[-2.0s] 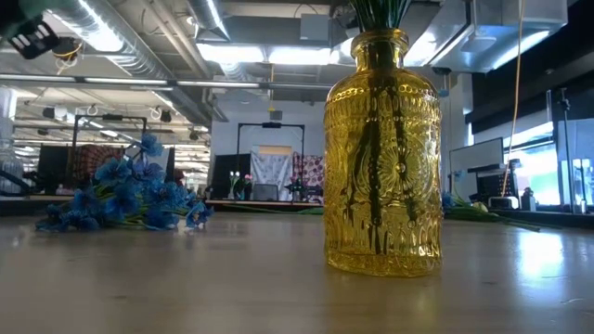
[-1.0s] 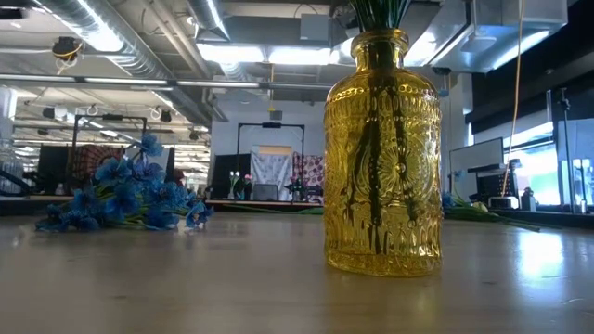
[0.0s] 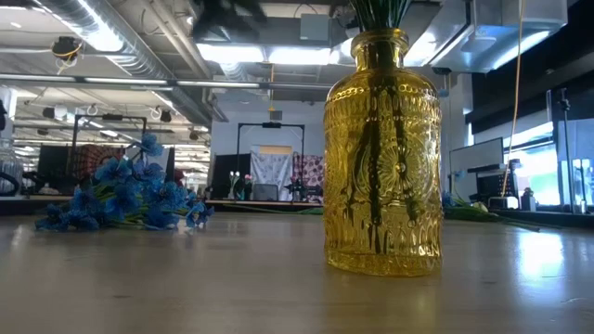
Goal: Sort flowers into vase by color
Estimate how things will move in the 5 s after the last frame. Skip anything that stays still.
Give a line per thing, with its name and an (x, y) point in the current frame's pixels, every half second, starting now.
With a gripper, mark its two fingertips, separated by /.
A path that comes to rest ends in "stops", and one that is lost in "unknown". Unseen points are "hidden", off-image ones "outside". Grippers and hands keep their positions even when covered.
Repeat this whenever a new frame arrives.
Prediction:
yellow tulip: (288, 210) (288, 210) (288, 210) (285, 169) (283, 129) (280, 89) (270, 167) (268, 199) (278, 161) (289, 124) hidden
left gripper: (249, 39)/(265, 22) (243, 137)/(254, 132) (232, 208)/(243, 206) (222, 164)/(231, 162) (211, 120)/(218, 118) (200, 76)/(206, 74) (207, 154)/(216, 153) (221, 189)/(231, 188) (246, 157)/(254, 155) (271, 126)/(277, 123) outside

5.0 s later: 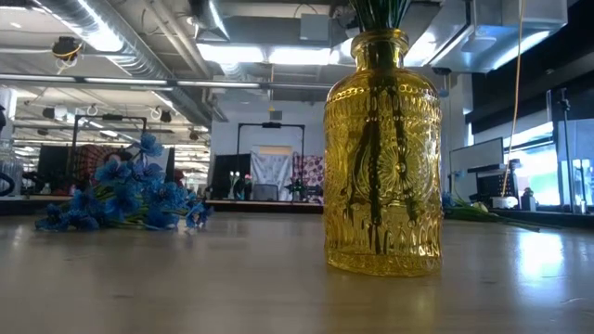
yellow tulip: hidden (32, 15) (3, 9) (12, 17) (19, 22) (23, 24) (30, 27) (18, 20) (7, 7) (16, 10) (19, 20)

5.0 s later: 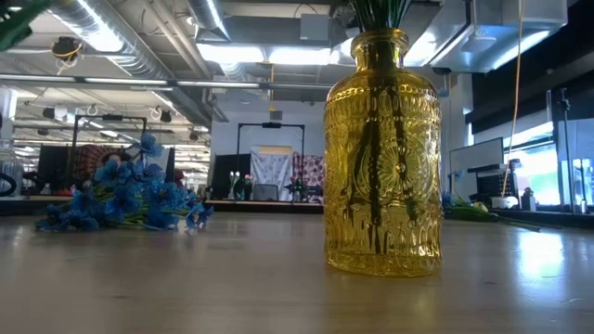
yellow tulip: (481, 215) (481, 215) (481, 215) (481, 215) (469, 214) (461, 213) (464, 193) (472, 143) (481, 93) hidden hidden
blue flower with stem: (447, 203) (447, 203) (447, 203) (447, 203) (445, 208) (444, 212) (445, 214) (449, 215) stops
right gripper: outside outside outside (447, 213)/(488, 213) (433, 204)/(473, 205) (430, 207)/(468, 208) (440, 200)/(474, 201) (450, 149)/(471, 149) (459, 98)/(467, 98) outside outside

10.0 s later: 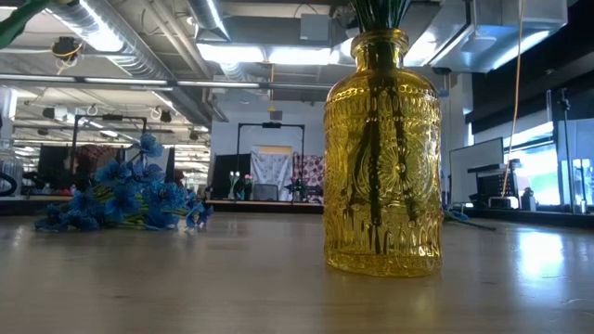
left gripper: outside outside outside outside outside outside outside (166, 98)/(184, 92) (148, 162)/(177, 164) (153, 190)/(174, 192) (163, 209)/(173, 209)

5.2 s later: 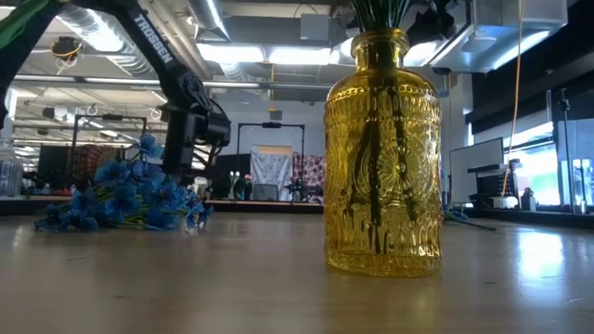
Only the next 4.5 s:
yellow tulip: (19, 19) (19, 19) (19, 19) (19, 19) (19, 19) (19, 19) (19, 19) (19, 19) (26, 28) (43, 52)
blue flower with stem: (184, 204) (189, 186) hidden hidden hidden hidden hidden hidden hidden hidden
left gripper: (167, 216)/(173, 216) (176, 192)/(184, 192) outside outside outside outside outside outside outside outside

